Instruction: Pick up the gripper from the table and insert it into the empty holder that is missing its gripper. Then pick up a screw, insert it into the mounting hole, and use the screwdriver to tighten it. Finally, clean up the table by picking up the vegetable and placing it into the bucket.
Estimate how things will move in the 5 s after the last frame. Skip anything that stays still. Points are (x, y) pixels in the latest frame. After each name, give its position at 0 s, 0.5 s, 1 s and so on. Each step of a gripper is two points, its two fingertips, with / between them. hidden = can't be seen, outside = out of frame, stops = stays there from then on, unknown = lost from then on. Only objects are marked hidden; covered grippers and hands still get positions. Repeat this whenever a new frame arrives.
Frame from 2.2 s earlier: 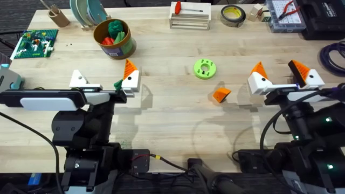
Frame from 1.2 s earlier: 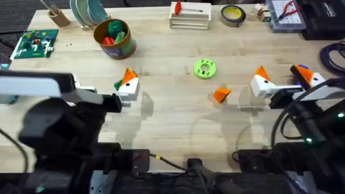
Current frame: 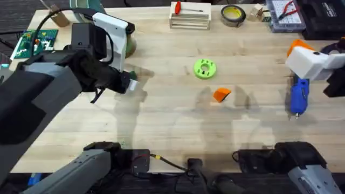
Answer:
left gripper: (111, 54)/(128, 78) (88, 48)/(127, 69) (63, 40)/(130, 57) (73, 27)/(151, 65) (71, 11)/(162, 54) (75, 14)/(163, 43) (105, 41)/(171, 65) (119, 56)/(174, 77) (132, 67)/(178, 87) stops

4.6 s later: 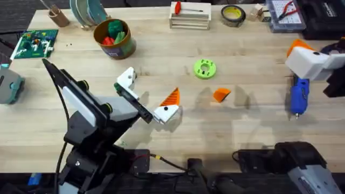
left gripper: (132, 67)/(178, 87) (133, 67)/(178, 88) (154, 79)/(190, 116) (164, 86)/(194, 131) (167, 89)/(194, 136) stops
right gripper: (296, 39)/(342, 38) (296, 39)/(342, 38) (296, 39)/(342, 38) (296, 40)/(341, 38) (295, 40)/(340, 38) (264, 62)/(299, 57) (233, 84)/(258, 75) (216, 102)/(235, 87) (211, 106)/(227, 89) (212, 105)/(225, 91) (217, 100)/(223, 91)

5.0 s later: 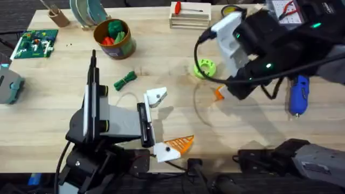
orange gripper finger: (220, 93) (246, 45) (248, 64) (222, 81) (205, 93) (193, 95) (175, 93) (168, 94) (168, 94) (165, 90) (162, 86)
left gripper: (167, 88)/(194, 135) (167, 88)/(194, 135) (165, 87)/(194, 133) (164, 84)/(194, 130) (163, 84)/(194, 128) (163, 85)/(194, 128) (162, 84)/(193, 125) (161, 83)/(193, 124) (162, 84)/(194, 126) (158, 81)/(192, 120) (154, 78)/(190, 114)
right gripper: (217, 100)/(223, 91) (248, 50)/(260, 39) (251, 72)/(261, 65) (225, 89)/(230, 81) (207, 102)/(209, 92) (195, 104)/(197, 94) (177, 101)/(178, 92) (172, 102)/(173, 92) (172, 101)/(172, 91) (168, 97)/(168, 87) (164, 91)/(162, 82)

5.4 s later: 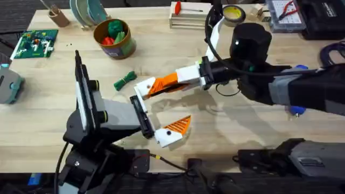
orange gripper finger: (162, 85) (160, 84) (157, 83) (156, 83) (157, 84) (158, 86) (160, 88) (163, 92) (165, 95) stops
left gripper: (155, 78)/(191, 115) (153, 76)/(190, 112) (151, 75)/(189, 110) (150, 75)/(188, 108) (153, 76)/(189, 112) (155, 78)/(190, 115) (161, 81)/(192, 119) (181, 91)/(193, 126) (183, 96)/(194, 130) stops
right gripper: (165, 91)/(163, 81) (161, 90)/(159, 80) (157, 89)/(154, 79) (154, 88)/(151, 79) (156, 90)/(153, 80) (158, 91)/(155, 82) (160, 93)/(157, 83) (163, 93)/(160, 83) (172, 72)/(168, 63) (182, 47)/(179, 38) (202, 59)/(198, 50)

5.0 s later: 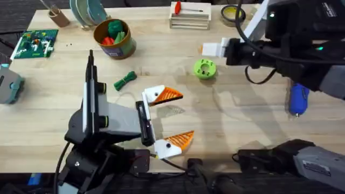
right gripper: (202, 59)/(198, 50) (197, 67)/(200, 55) (193, 74)/(201, 61) (191, 76)/(203, 64) (192, 76)/(204, 64) (195, 76)/(204, 66) (198, 74)/(204, 68) (201, 72)/(203, 69) (201, 71)/(204, 69) (199, 72)/(205, 65) (193, 72)/(206, 59)

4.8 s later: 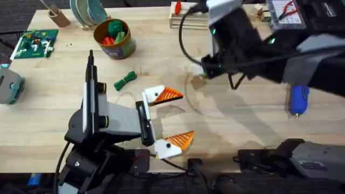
right gripper: (195, 72)/(206, 60) (190, 71)/(205, 58) (192, 73)/(207, 61) (194, 75)/(209, 64) (198, 74)/(208, 66) (203, 72)/(207, 69) (205, 73)/(207, 70) (205, 72)/(208, 70) (207, 69)/(210, 66) (203, 64)/(205, 62) (198, 60)/(200, 58)

